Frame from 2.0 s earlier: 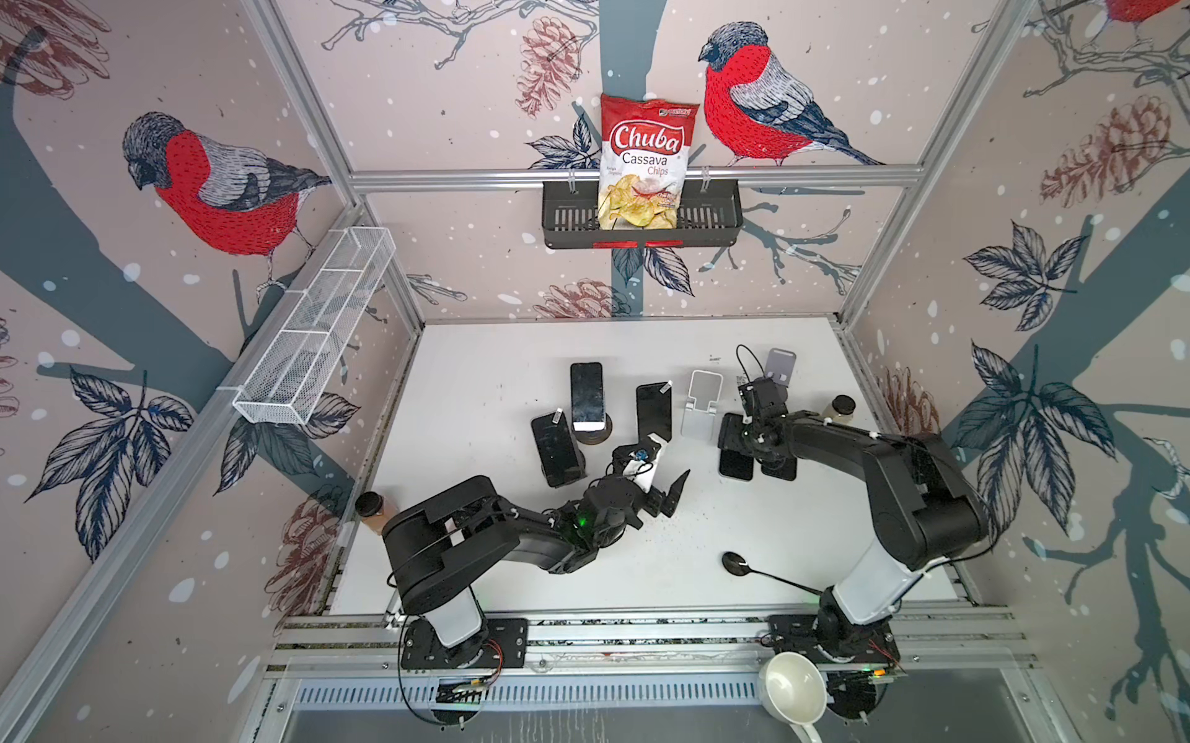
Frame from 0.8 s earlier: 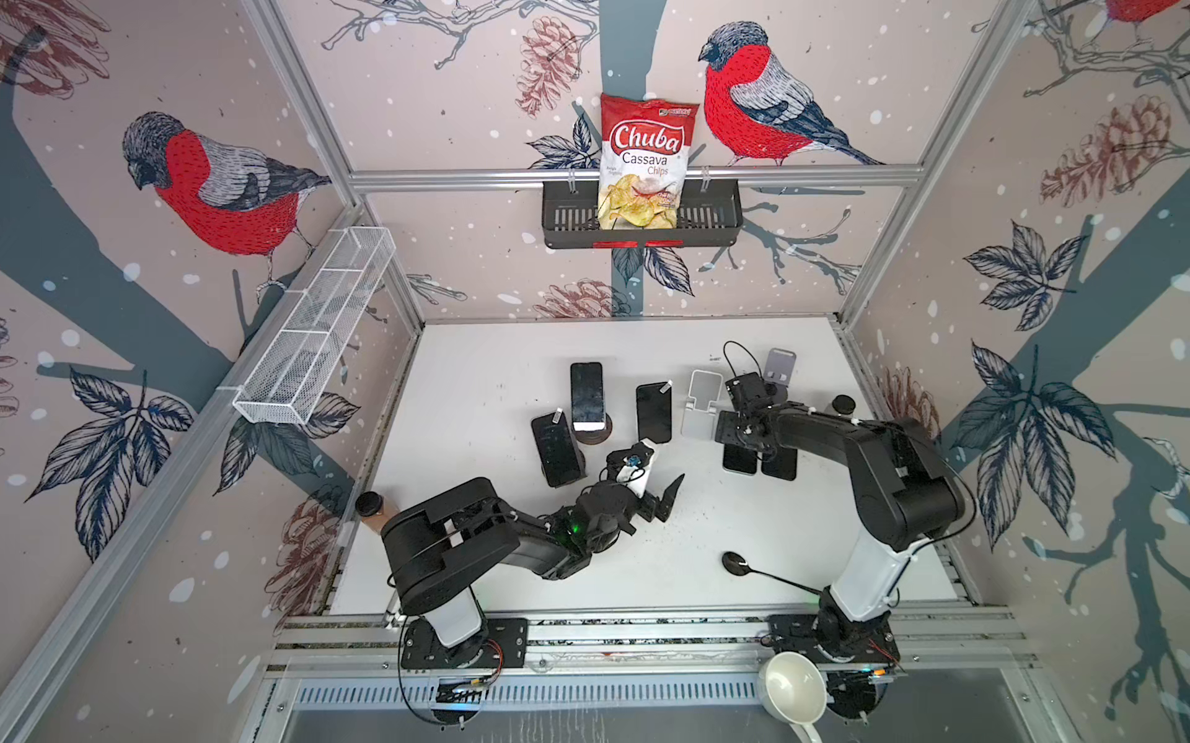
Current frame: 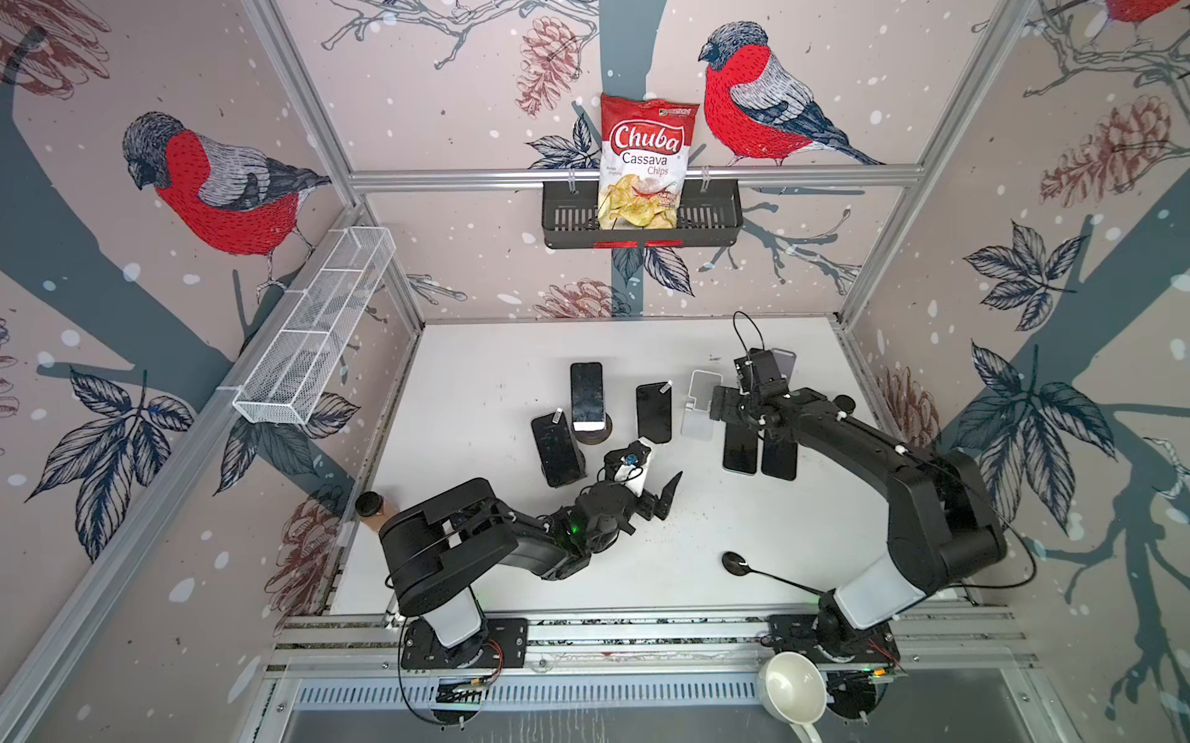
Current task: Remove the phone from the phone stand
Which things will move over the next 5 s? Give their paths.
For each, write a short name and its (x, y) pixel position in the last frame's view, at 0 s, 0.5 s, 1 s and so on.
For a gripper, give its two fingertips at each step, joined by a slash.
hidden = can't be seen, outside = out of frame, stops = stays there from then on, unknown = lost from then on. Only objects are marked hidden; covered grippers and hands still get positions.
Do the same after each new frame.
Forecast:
white phone stand with grey pad: (701, 403) (701, 403) (701, 403) (705, 394) (706, 382) (705, 367) stops
robot's left gripper: (640, 448)/(680, 474) (640, 447)/(680, 472) (639, 447)/(679, 472) (638, 446)/(679, 471) (638, 446)/(678, 471) (636, 445)/(677, 470) (634, 444)/(676, 468) (632, 436)/(676, 456) (630, 416)/(676, 427) (638, 396)/(686, 401) (634, 400)/(681, 402)
robot's right gripper: (714, 403)/(755, 410) (689, 376)/(731, 382) (688, 378)/(719, 383) (692, 377)/(720, 381) (702, 348)/(729, 350) (691, 347)/(716, 344) (685, 348)/(717, 344) (696, 331)/(736, 327) (709, 355)/(754, 355) (715, 392)/(759, 396) (712, 401)/(754, 405)

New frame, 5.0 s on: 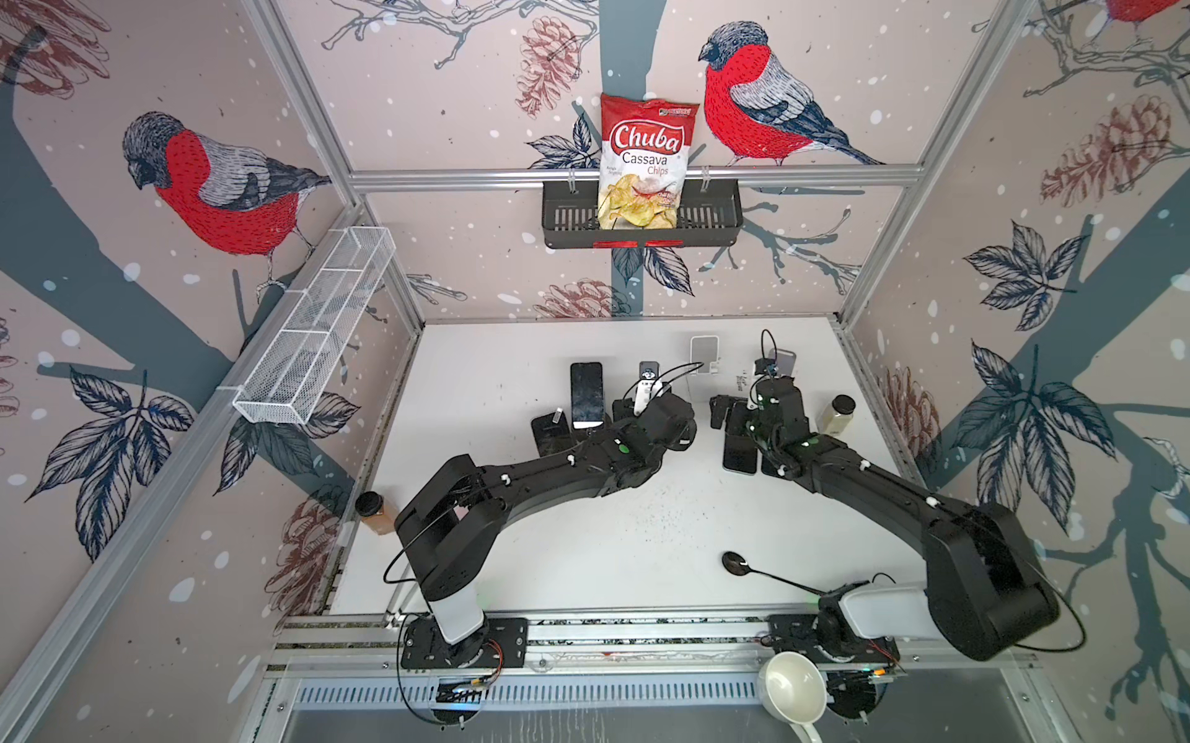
robot's left gripper: (634, 401)/(680, 403) (621, 412)/(666, 414) (624, 450)/(664, 466) stops
robot's right gripper: (711, 401)/(754, 406) (703, 404)/(745, 407) (687, 395)/(728, 395) (674, 396)/(714, 392) (651, 405)/(691, 399) (632, 411)/(674, 405) (634, 411)/(676, 406) (634, 410)/(672, 404) stops

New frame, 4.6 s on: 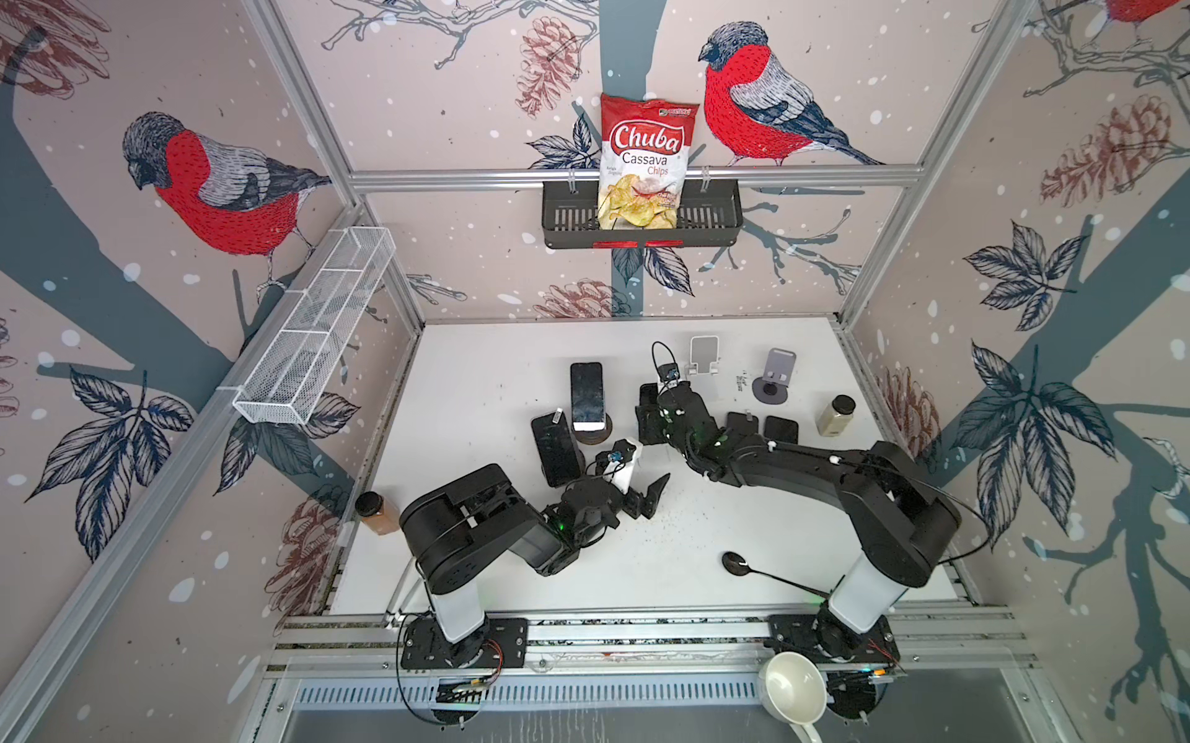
black phone with white tag: (656, 412) (662, 407) (675, 404) (690, 411) (694, 426) (695, 437) stops
robot's left gripper: (632, 451)/(668, 475) (630, 450)/(667, 473) (630, 450)/(666, 474) (629, 447)/(666, 469) (633, 438)/(671, 459) (634, 436)/(672, 458) (633, 427)/(673, 445) stops
robot's right gripper: (637, 409)/(668, 403) (638, 403)/(670, 396) (657, 396)/(689, 392) (674, 403)/(705, 401) (678, 422)/(709, 420) (678, 431)/(708, 430) (681, 438)/(711, 437) (682, 440)/(712, 441) (682, 435)/(713, 437) stops

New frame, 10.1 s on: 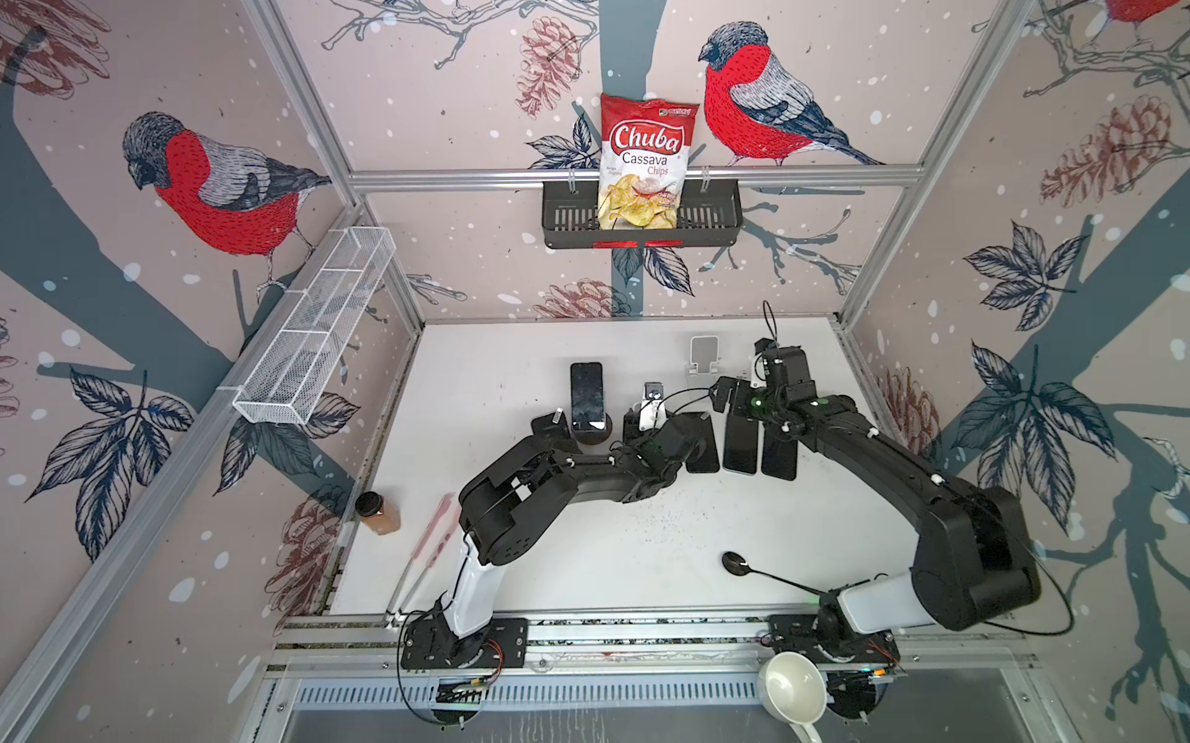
robot's left gripper: (633, 410)/(661, 410) (639, 393)/(667, 398) (643, 366)/(670, 371) (648, 371)/(674, 376) (646, 372)/(677, 377) (643, 364)/(683, 372) (641, 372)/(683, 382) (617, 390)/(662, 394) (570, 408)/(616, 403) (515, 442)/(560, 424) (489, 465)/(528, 440)
robot's right gripper: (710, 391)/(751, 399) (710, 391)/(751, 399) (712, 391)/(752, 399) (712, 391)/(752, 399) (713, 389)/(753, 397) (713, 389)/(754, 397) (710, 390)/(751, 397) (693, 394)/(734, 398) (660, 404)/(700, 401) (608, 419)/(647, 409) (577, 425)/(616, 411)

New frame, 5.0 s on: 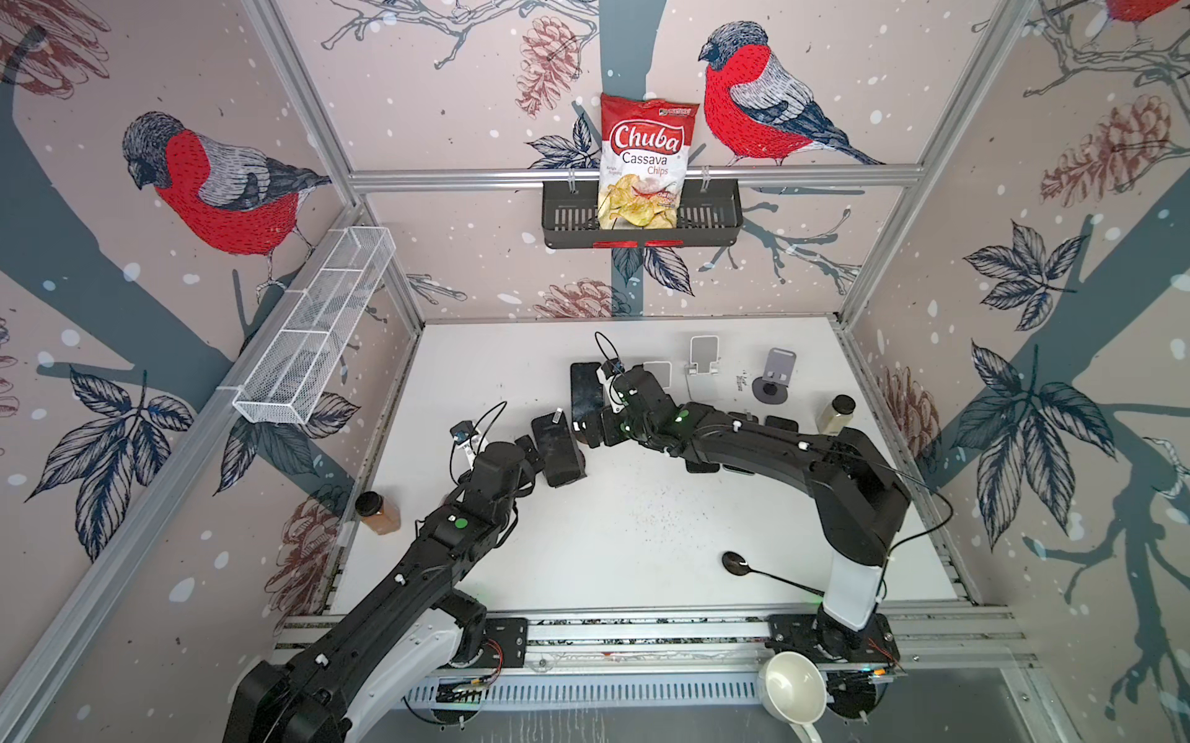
robot's right gripper: (579, 425)/(617, 411) (569, 440)/(607, 422) (554, 434)/(592, 416) (541, 434)/(580, 414) (528, 439)/(569, 417) (530, 437)/(568, 418) (531, 437)/(565, 421) (533, 436)/(563, 421) (537, 435)/(567, 421) (539, 432)/(569, 417) (549, 427)/(579, 413)

